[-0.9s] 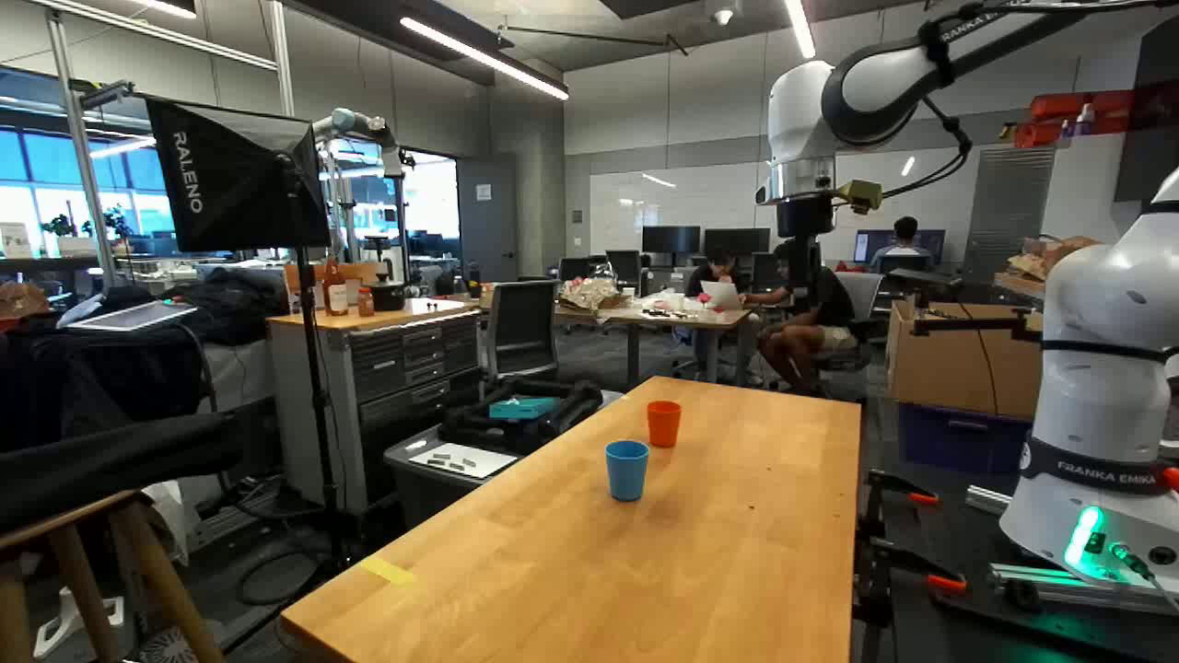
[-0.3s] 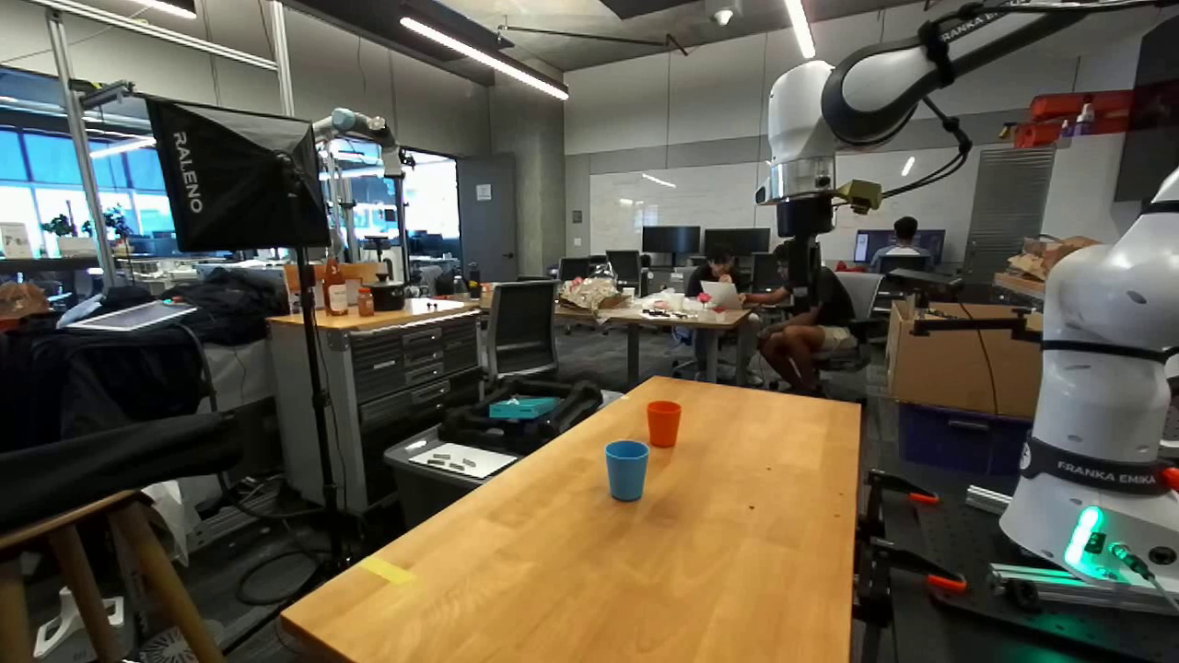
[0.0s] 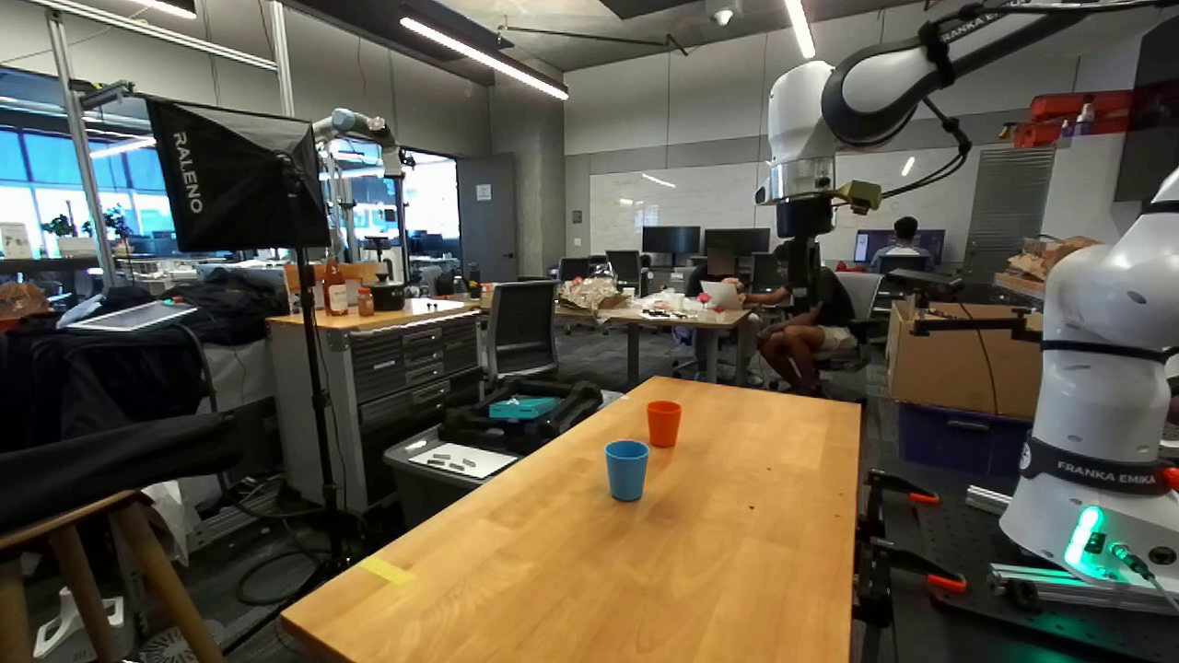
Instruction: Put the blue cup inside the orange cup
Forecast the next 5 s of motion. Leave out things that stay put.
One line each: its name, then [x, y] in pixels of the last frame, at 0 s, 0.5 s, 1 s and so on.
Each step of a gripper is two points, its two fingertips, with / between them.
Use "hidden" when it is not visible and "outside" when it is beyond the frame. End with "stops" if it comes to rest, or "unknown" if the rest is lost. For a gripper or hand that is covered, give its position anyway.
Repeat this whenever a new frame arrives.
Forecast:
blue cup: [626, 470] [626, 470] [626, 470] [626, 470] [626, 470] [626, 465] [616, 424] [625, 385] [654, 381] [663, 386] [663, 388]
gripper: [810, 306]/[802, 313] [744, 345]/[736, 360] [684, 401]/[670, 423] [638, 447]/[620, 473] [612, 463]/[599, 480] [614, 467]/[613, 469] [609, 439]/[608, 440] [610, 381]/[608, 382] [645, 381]/[644, 382] stops

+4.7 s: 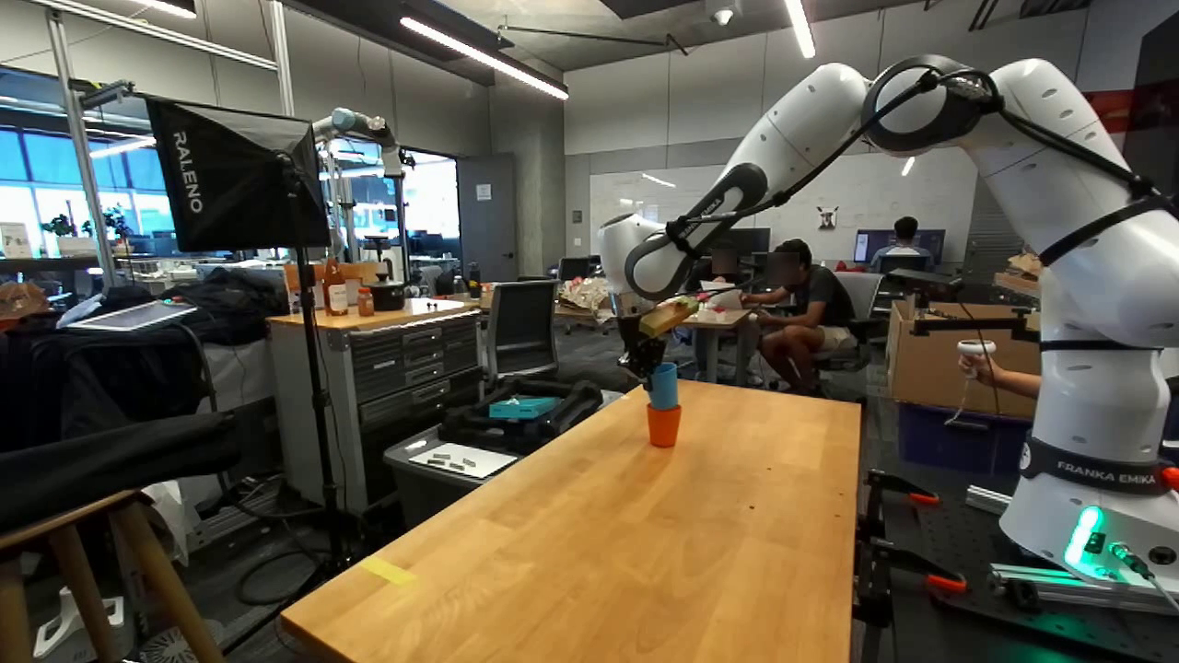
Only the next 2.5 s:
blue cup: [663, 387] [662, 389] [661, 392] [663, 407] stops
gripper: [651, 388]/[650, 389] [649, 386]/[648, 387] [655, 381]/[647, 386] [661, 375]/[639, 390] [660, 348]/[641, 363] [650, 315]/[635, 327]

